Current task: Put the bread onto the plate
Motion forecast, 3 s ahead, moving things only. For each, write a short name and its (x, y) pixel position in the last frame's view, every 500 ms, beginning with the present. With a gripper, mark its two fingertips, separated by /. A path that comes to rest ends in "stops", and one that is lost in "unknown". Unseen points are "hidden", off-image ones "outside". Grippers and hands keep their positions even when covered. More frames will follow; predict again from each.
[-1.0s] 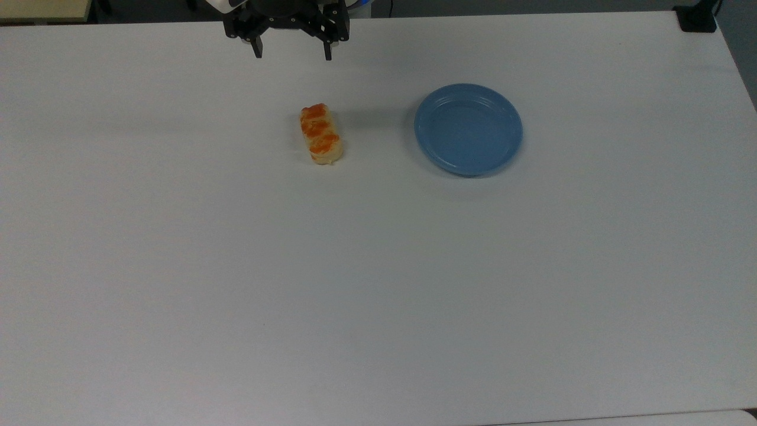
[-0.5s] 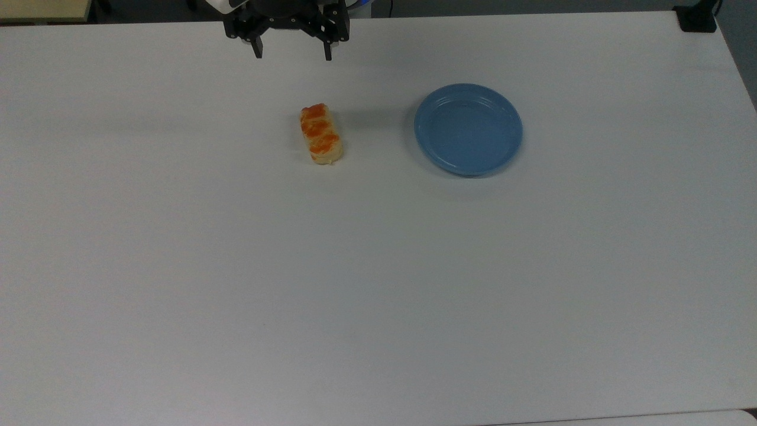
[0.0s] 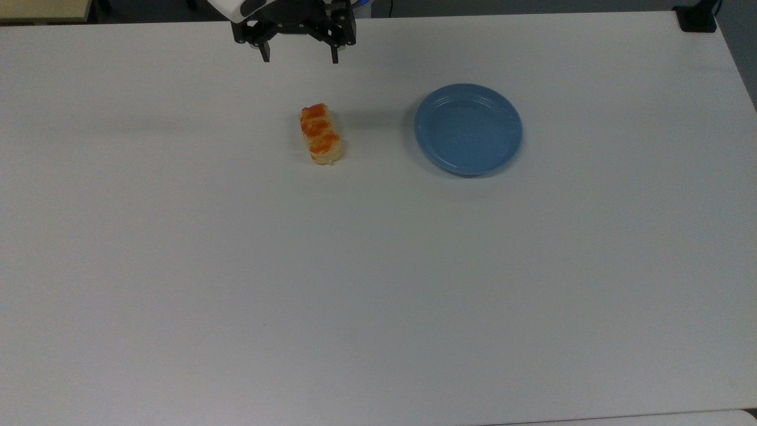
toasted bread roll: (322, 134) (322, 134) (322, 134) (324, 136) (365, 125) (447, 119) (470, 133)
black robot gripper: (266, 62)/(336, 63) (287, 109)/(349, 108) (294, 138)/(349, 132) (306, 139)/(343, 134) (350, 128)/(379, 123) (434, 122)/(463, 117) (452, 136)/(497, 132)

